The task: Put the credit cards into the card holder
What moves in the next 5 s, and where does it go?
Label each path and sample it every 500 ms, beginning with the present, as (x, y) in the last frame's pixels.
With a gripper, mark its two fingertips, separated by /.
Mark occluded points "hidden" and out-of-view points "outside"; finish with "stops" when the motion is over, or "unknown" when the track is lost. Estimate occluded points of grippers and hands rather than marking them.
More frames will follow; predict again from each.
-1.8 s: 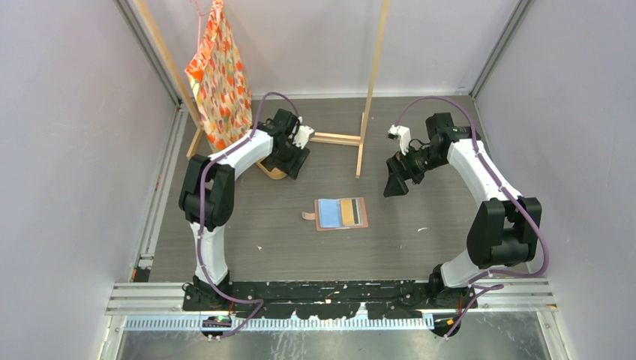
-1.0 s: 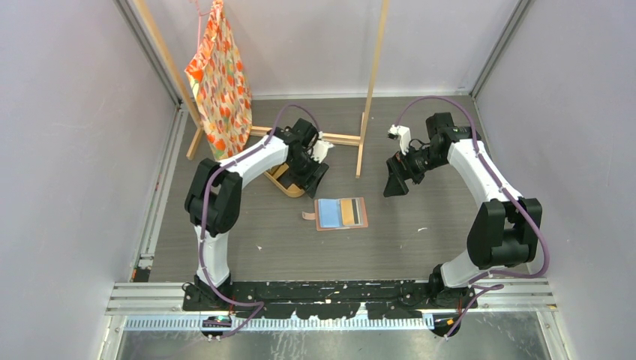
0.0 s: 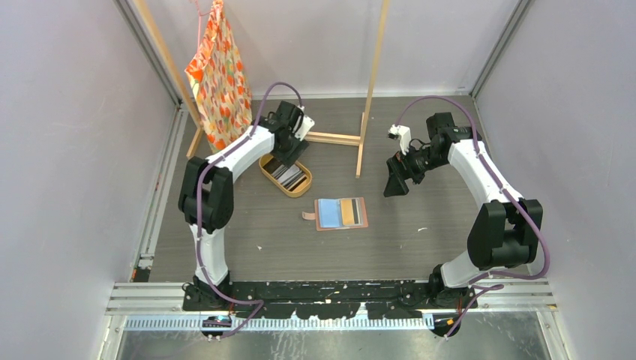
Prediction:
robot's left gripper: (274, 153)/(288, 165) (276, 159)/(287, 167) (282, 162)/(283, 163) (284, 163)/(284, 163) (278, 161)/(280, 162) (272, 158)/(279, 162) (268, 141)/(290, 151) (266, 131)/(290, 136) (261, 142)/(281, 149) (269, 148)/(283, 160) (272, 157)/(279, 164)

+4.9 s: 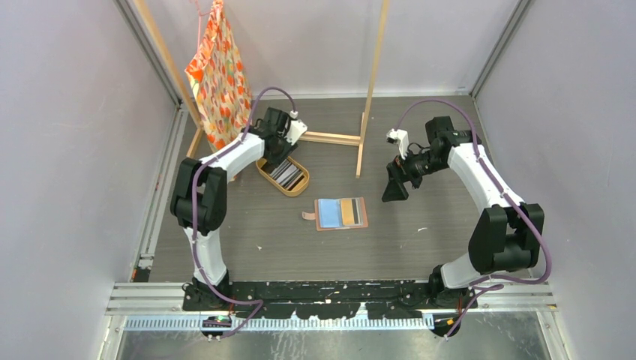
robot's left gripper: (271, 156)/(279, 163) (273, 157)/(280, 165) (274, 160)/(279, 164) (272, 158)/(278, 164) (270, 156)/(276, 161) (267, 155)/(273, 160) (260, 149)/(265, 154) (255, 148)/(261, 152) (254, 148)/(262, 153) (255, 150)/(259, 152) (260, 152)/(261, 153)

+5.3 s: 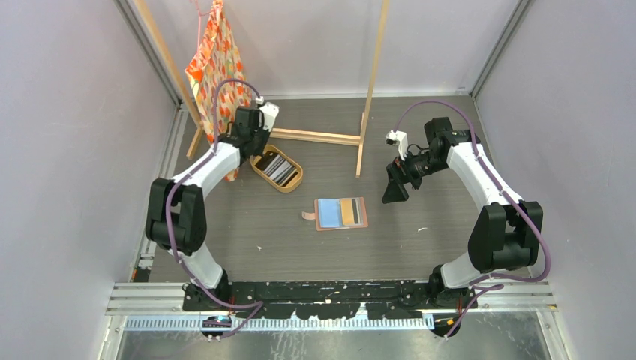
white card with black stripe: (269, 161) (270, 149) (270, 153) (263, 150) stops
robot's right gripper: (383, 200)/(392, 185) (343, 176)/(354, 166) (285, 148)/(300, 151) (264, 141)/(280, 144) (257, 138)/(270, 143) (253, 137)/(264, 142) (251, 136)/(261, 142) (252, 136)/(260, 141) (252, 137)/(260, 142) stops

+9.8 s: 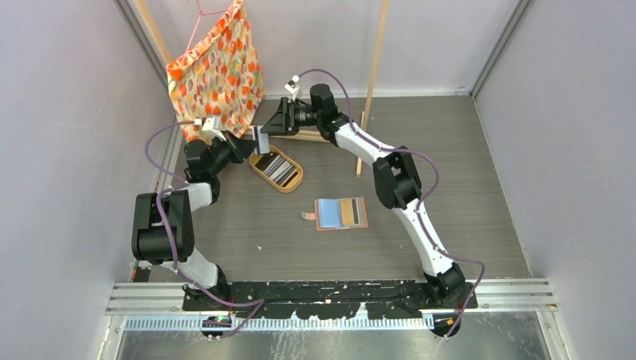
white card with black stripe: (261, 139) (262, 138) (258, 134) (262, 128) (268, 127) (270, 127) stops
robot's left gripper: (257, 142)/(258, 142) (258, 141)/(258, 141) (253, 137)/(254, 137) (257, 131)/(258, 131) (264, 130)/(264, 130) (265, 130)/(265, 130) (266, 129)/(266, 129) stops
robot's right gripper: (260, 133)/(266, 135) (261, 134)/(267, 134) (270, 140)/(276, 138) (274, 123)/(279, 121) (277, 120)/(281, 119) (279, 120)/(283, 119) (278, 121)/(279, 121) (277, 116)/(277, 116) (276, 119)/(278, 119) (275, 124)/(276, 125) (275, 127)/(275, 127)

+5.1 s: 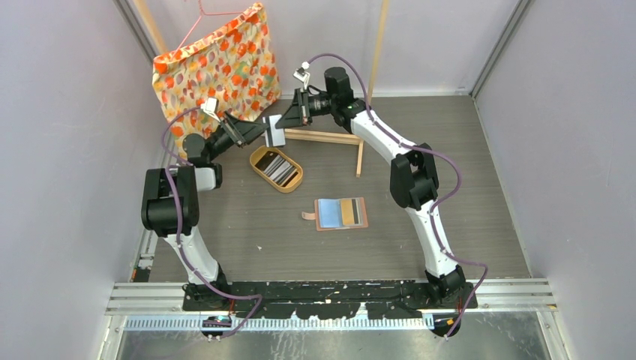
white card with black stripe: (274, 130) (275, 131) (275, 132) (272, 141) (269, 146) (266, 148) (261, 144) (260, 142) (267, 140) (304, 167) (345, 197)
black card: hidden hidden hidden (272, 148) (273, 152) (275, 157) (277, 162) (276, 166) (277, 168) hidden (276, 170)
robot's left gripper: (268, 127)/(267, 124) (267, 123)/(266, 122) (266, 122)/(266, 122) (264, 133)/(264, 132) (262, 138)/(262, 138) (258, 142)/(258, 142) (253, 137)/(253, 137) (252, 135)/(252, 134) (258, 132)/(258, 132) (301, 153)/(301, 153) (342, 187)/(343, 187)
robot's right gripper: (275, 128)/(275, 128) (276, 129)/(276, 129) (276, 130)/(276, 130) (274, 139)/(274, 139) (272, 144)/(272, 144) (274, 150)/(275, 151) (273, 155)/(278, 156) (275, 160)/(284, 156) (291, 162)/(301, 153) (348, 200)/(350, 180) (370, 195)/(372, 184)

